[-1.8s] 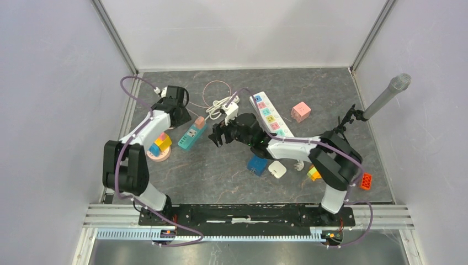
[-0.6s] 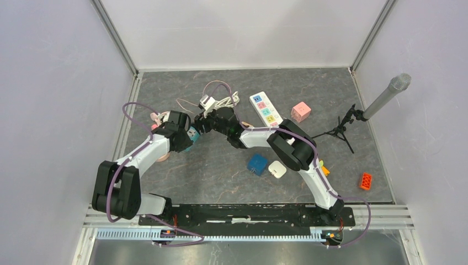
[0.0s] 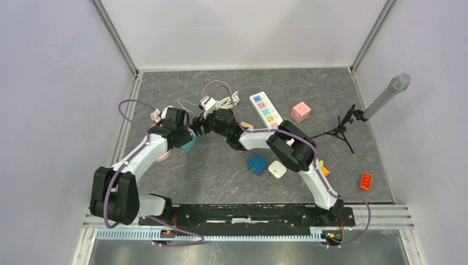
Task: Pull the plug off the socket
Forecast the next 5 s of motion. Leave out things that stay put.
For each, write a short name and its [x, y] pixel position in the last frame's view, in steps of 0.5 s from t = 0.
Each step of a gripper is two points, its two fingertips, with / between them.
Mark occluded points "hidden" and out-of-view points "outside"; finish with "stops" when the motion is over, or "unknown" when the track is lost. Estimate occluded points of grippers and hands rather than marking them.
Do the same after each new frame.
small salmon charger plug: hidden [198, 121] hidden hidden hidden hidden hidden hidden hidden [222, 130] [222, 130]
robot's left gripper: [185, 141]/[189, 139] [185, 140]/[189, 137] [186, 140]/[190, 137] [185, 143]/[190, 140] [186, 141]/[192, 136] [191, 140]/[196, 137] [190, 140]/[195, 136] [190, 140]/[195, 137] [188, 125]/[202, 117] [161, 124]/[179, 113] [149, 132]/[165, 118]
robot's right gripper: [190, 124]/[201, 114] [196, 125]/[208, 115] [192, 124]/[200, 117] [195, 123]/[201, 118] [197, 125]/[203, 119] [199, 126]/[205, 120] [198, 121]/[204, 116] [204, 115]/[211, 110] [223, 124]/[230, 121] [221, 124]/[234, 117] [213, 136]/[224, 127]

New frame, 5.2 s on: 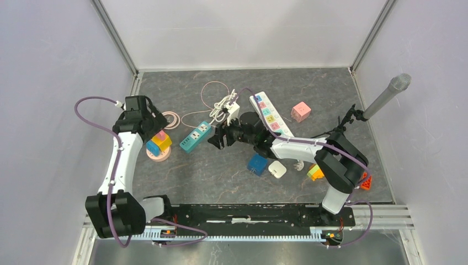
round pale pink socket: [159, 151] [159, 151] [166, 159] [173, 167] [174, 168] [175, 168] [183, 169] [194, 170] [202, 170] stops
bright pink plug: [160, 135] [160, 137] [164, 145] [173, 153] [172, 151] [171, 150] [177, 149] [189, 149] [199, 149] stops
light blue plug adapter: [153, 148] [153, 149] [159, 157] [169, 165] [169, 165] [169, 165] [178, 166] [190, 168] [200, 168] stops
yellow cube adapter: [162, 141] [163, 142] [169, 150] [179, 156] [179, 157] [177, 156] [184, 157] [194, 158] [201, 158] stops
robot's left gripper: [151, 136]/[165, 124] [158, 138]/[161, 135] [160, 146]/[163, 144] [174, 156]/[176, 153] [154, 138]/[168, 124] [138, 136]/[153, 120] [142, 137]/[158, 122] [156, 143]/[171, 131] [182, 154]/[191, 147] [182, 152]/[190, 146] [186, 149]/[190, 146]
robot's right gripper: [209, 139]/[219, 131] [210, 141]/[218, 133] [210, 141]/[218, 134] [209, 142]/[217, 134] [193, 156]/[202, 143] [167, 158]/[175, 143] [178, 152]/[180, 149] [199, 152]/[200, 149] [201, 162]/[204, 149] [203, 152]/[203, 149] [201, 150]/[202, 148]

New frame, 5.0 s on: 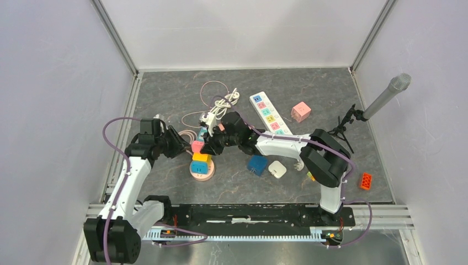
bright pink plug: [197, 147] [196, 146] [197, 148] [199, 148] [202, 147] [205, 146] [202, 137] [224, 125] [231, 146] [225, 146] [225, 146]
robot's left gripper: [186, 149]/[191, 145] [186, 152]/[190, 149] [190, 159]/[194, 156] [192, 159]/[196, 156] [196, 158]/[198, 156] [198, 156]/[199, 155] [199, 156]/[201, 155] [195, 149]/[202, 143] [182, 144]/[199, 134] [180, 146]/[198, 138] [187, 150]/[203, 142]
robot's right gripper: [201, 150]/[202, 148] [199, 149]/[200, 147] [200, 151]/[201, 149] [202, 152]/[203, 150] [204, 152]/[205, 150] [206, 150]/[207, 148] [201, 142]/[203, 140] [228, 128]/[230, 127] [234, 153]/[236, 151] [227, 155]/[237, 148] [218, 173]/[223, 160]

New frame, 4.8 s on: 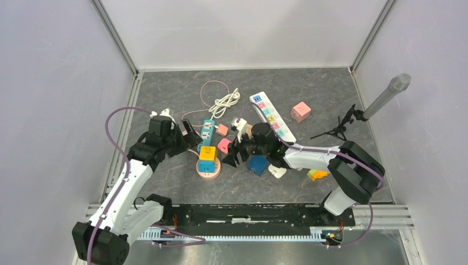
robot's left gripper: [184, 147]/[201, 139] [189, 154]/[205, 146] [195, 157]/[205, 153] [196, 157]/[205, 153] [196, 157]/[205, 153] [196, 157]/[205, 153] [198, 158]/[206, 153] [201, 158]/[208, 154] [201, 158]/[208, 154] [189, 159]/[203, 150] [193, 168]/[200, 164]
robot's right gripper: [222, 161]/[230, 149] [212, 176]/[217, 164] [209, 178]/[212, 165] [210, 183]/[211, 170] [211, 177]/[214, 163] [207, 175]/[208, 166] [206, 167]/[207, 166] [207, 171]/[207, 169] stops

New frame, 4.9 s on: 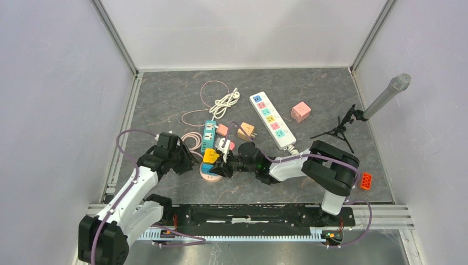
robot's left gripper: [192, 167]/[199, 162] [202, 168]/[204, 167] [206, 168]/[207, 167] [206, 168]/[207, 167] [207, 168]/[207, 168] [207, 169]/[207, 169] [206, 170]/[206, 169] [205, 172]/[208, 170] stops

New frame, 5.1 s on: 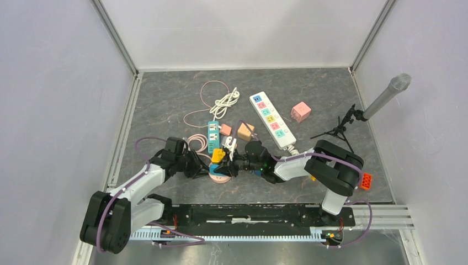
light blue plug adapter: [217, 169] [216, 171] [218, 154] [239, 149] [241, 150] [243, 151] [244, 152] [244, 152] hidden hidden hidden
robot's left gripper: [208, 173]/[211, 171] [208, 173]/[210, 171] [208, 172]/[210, 170] [206, 162]/[211, 158] [204, 164]/[211, 159] [201, 166]/[208, 161] [200, 167]/[209, 161] [201, 168]/[209, 162] [201, 168]/[209, 163] [198, 170]/[206, 165] [202, 174]/[207, 171]
robot's right gripper: [214, 170]/[214, 168] [212, 172]/[213, 169] [214, 155]/[215, 153] [238, 148]/[239, 146] [238, 146]/[241, 144] [237, 144]/[247, 138] [220, 161]/[228, 144] [219, 160]/[222, 147] [218, 162]/[221, 150] [213, 165]/[218, 153] [211, 163]/[217, 152]

